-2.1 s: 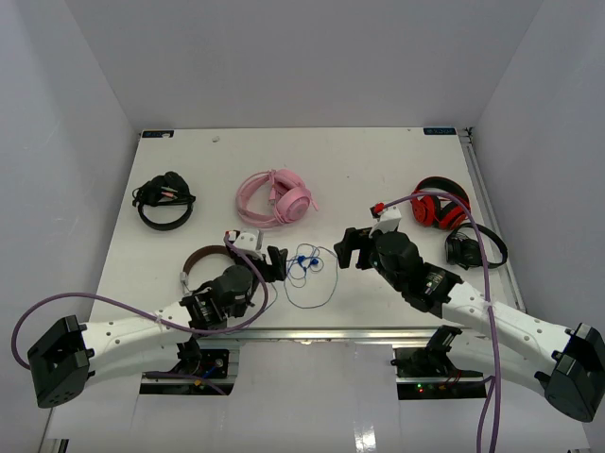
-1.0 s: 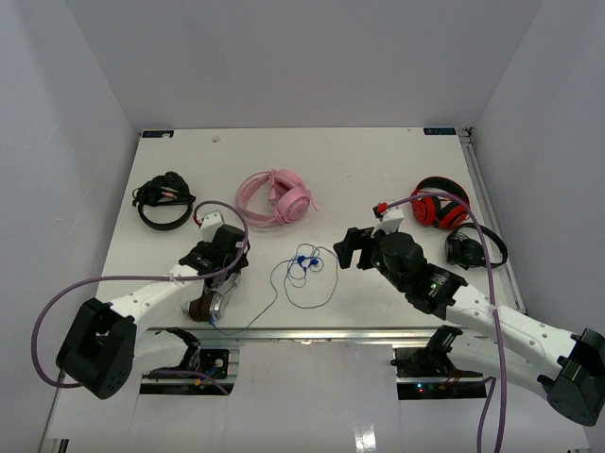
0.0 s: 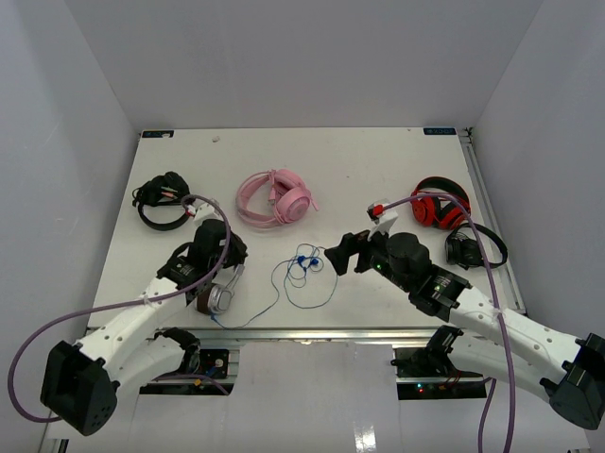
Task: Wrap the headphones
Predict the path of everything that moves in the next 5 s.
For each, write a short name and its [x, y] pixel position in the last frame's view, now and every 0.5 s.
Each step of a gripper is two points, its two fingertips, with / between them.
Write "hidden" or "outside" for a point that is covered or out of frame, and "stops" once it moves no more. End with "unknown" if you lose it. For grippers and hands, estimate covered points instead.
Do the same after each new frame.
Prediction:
brown and silver headphones: [214, 276] [247, 264] [266, 275] [269, 274] [270, 276] [272, 277] [280, 282] [296, 285] [306, 296] [307, 303] [310, 307]
thin blue cable: [287, 284] [291, 283] [294, 287] [295, 287] [295, 287] [296, 288] [301, 288] [309, 286] [310, 288] [310, 291] [310, 293]
robot's left gripper: [243, 247]/[244, 246] [275, 242]/[276, 242] [296, 269]/[297, 269] [299, 271]/[300, 271] [299, 272]/[300, 273] [301, 273]/[302, 274] [296, 266]/[313, 277] [295, 252]/[312, 265] [296, 242]/[310, 257] [306, 248]/[316, 266] [309, 251]/[318, 270]
robot's right gripper: [326, 250]/[352, 239] [302, 228]/[328, 220] [286, 224]/[312, 222] [280, 240]/[304, 240] [283, 250]/[301, 249] [285, 256]/[295, 256] [291, 260]/[297, 259] [310, 266]/[316, 264] [317, 276]/[321, 273] [317, 281]/[321, 277] [320, 283]/[324, 279]

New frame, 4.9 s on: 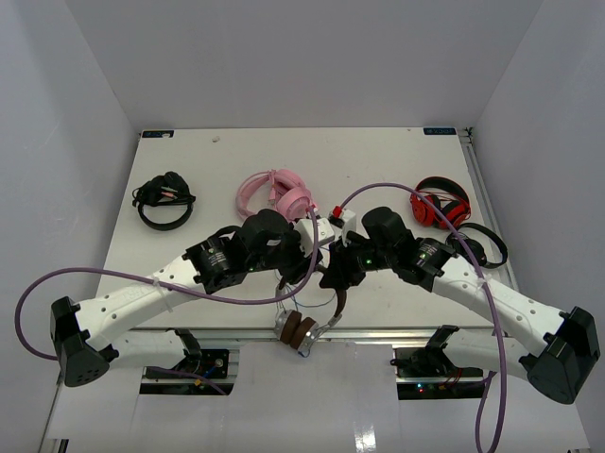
brown and silver headphones: [310, 307] [310, 306] [319, 307] [326, 292] [330, 285] [331, 282] [330, 281] [329, 281] [328, 288] stops
thin blue cable: [310, 293] [310, 293] [314, 295] [320, 286] stops
robot's left gripper: [309, 251]/[318, 269] [308, 251]/[316, 269] [313, 267]/[313, 267] [303, 258]/[303, 258] [297, 261]/[297, 261] [297, 260]/[297, 260] [295, 256]/[307, 261] [302, 247]/[315, 256] [305, 237]/[320, 251] [303, 241]/[315, 254] [305, 247]/[310, 251]
robot's right gripper: [319, 283]/[323, 279] [320, 281]/[324, 277] [323, 276]/[328, 273] [337, 252]/[359, 243] [342, 248]/[360, 241] [335, 255]/[348, 249] [340, 256]/[347, 253] [344, 261]/[351, 258] [341, 264]/[346, 261] [335, 263]/[340, 260] [335, 265]/[340, 262]

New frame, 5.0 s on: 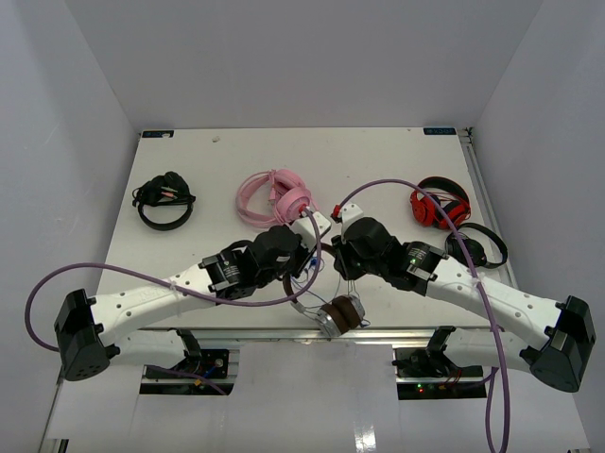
brown and silver headphones: [324, 290] [323, 291] [298, 244] [283, 221] [278, 214] [271, 207] [270, 209] [271, 221] [277, 241] [289, 272] [294, 288]
thin blue cable: [321, 284] [321, 282] [317, 277] [325, 276] [328, 272] [324, 269] [324, 270] [323, 273] [322, 280] [322, 289] [320, 297]
robot's left gripper: [303, 244]/[312, 253] [299, 255]/[300, 255] [262, 225]/[264, 225] [241, 197]/[242, 197] [232, 187]/[233, 187] [225, 184]/[226, 184] [223, 187]/[225, 187] [234, 193]/[235, 193] [239, 203]/[240, 203] [283, 238]/[284, 239] [289, 223]/[289, 224]
robot's right gripper: [335, 265]/[340, 262] [327, 266]/[350, 253] [351, 245]/[373, 229] [326, 258]/[343, 237] [331, 256]/[349, 236] [334, 266]/[351, 244] [335, 267]/[350, 242] [323, 277]/[334, 258] [326, 278]/[327, 275] [312, 278]/[312, 278] [297, 282]/[297, 282]

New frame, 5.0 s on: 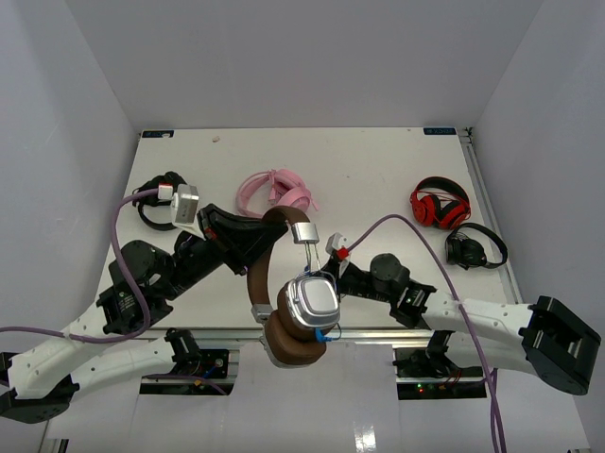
brown and silver headphones: [293, 288] [308, 295] [312, 302] [326, 288] [330, 283] [317, 325] [310, 333] [311, 323] [317, 302] [317, 269] [307, 268]
thin blue cable: [320, 296] [320, 304] [320, 307] [325, 299] [326, 297] [321, 294] [325, 294] [327, 291] [329, 279] stops
robot's left gripper: [288, 223]/[288, 224] [309, 232]/[309, 233] [318, 240]/[318, 241] [321, 233]/[322, 234] [322, 229]/[322, 229] [330, 283]/[330, 284] [310, 290]/[311, 291] [300, 281]/[301, 281] [296, 270]/[297, 271] [282, 252]/[283, 252] [259, 243]/[260, 243]
robot's right gripper: [299, 282]/[299, 282] [285, 278]/[285, 278] [277, 276]/[277, 276] [270, 279]/[270, 279] [267, 281]/[267, 281] [279, 259]/[279, 259] [324, 225]/[324, 225] [334, 220]/[334, 220] [337, 217]/[337, 217] [323, 251]/[323, 251] [324, 260]/[324, 260]

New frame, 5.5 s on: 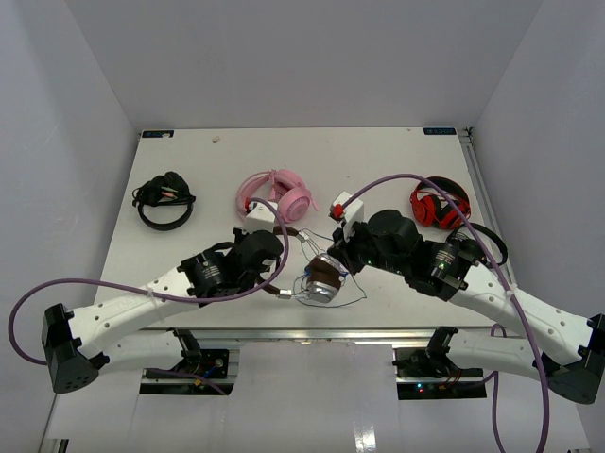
brown and silver headphones: [299, 266] [298, 269] [299, 272] [300, 273] [302, 260] [304, 240] [299, 227] [292, 219] [286, 224] [292, 242] [298, 290]
thin blue cable: [330, 273] [332, 274] [333, 274] [334, 274] [330, 274] [328, 271] [327, 266] [326, 260] [325, 259] [324, 274] [326, 295]
robot's left gripper: [258, 245]/[259, 245] [261, 248]/[262, 248] [265, 248]/[266, 249] [270, 249]/[271, 249] [265, 244]/[267, 244] [265, 225]/[267, 225] [258, 220]/[260, 220] [253, 220]/[254, 219] [248, 222]/[249, 221] [259, 227]/[260, 227] [282, 257]/[283, 257]
robot's right gripper: [328, 250]/[328, 250] [338, 247]/[338, 247] [343, 247]/[343, 247] [346, 245]/[346, 245] [338, 254]/[338, 254] [321, 273]/[321, 273] [316, 285]/[316, 285] [317, 287]/[317, 287] [321, 285]/[321, 285] [322, 283]/[322, 283] [331, 270]/[331, 270]

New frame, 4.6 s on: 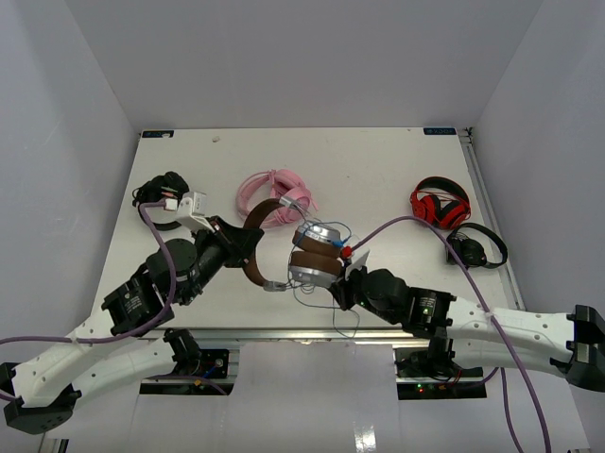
brown and silver headphones: [293, 244] [299, 297] [295, 310] [292, 281] [290, 269] [296, 261] [298, 261] [304, 249] [310, 231] [294, 227] [287, 226]
thin blue cable: [323, 277] [326, 298] [321, 305] [323, 295] [320, 292] [320, 288] [321, 288] [321, 282] [321, 268] [320, 264] [316, 262]
robot's left gripper: [261, 230]/[262, 230] [285, 261]/[286, 262] [280, 270]/[281, 271] [265, 246]/[266, 247] [258, 235]/[259, 236] [266, 226]/[267, 226] [268, 227]/[269, 228] [273, 221]/[274, 222] [264, 223]/[265, 222] [250, 223]/[251, 222] [241, 222]/[242, 221]
robot's right gripper: [323, 282]/[323, 282] [333, 269]/[333, 269] [336, 260]/[336, 260] [332, 277]/[332, 277] [327, 281]/[327, 281] [322, 272]/[322, 272] [319, 262]/[319, 262] [306, 286]/[306, 286] [302, 303]/[302, 303] [306, 299]/[306, 299] [307, 285]/[307, 285]

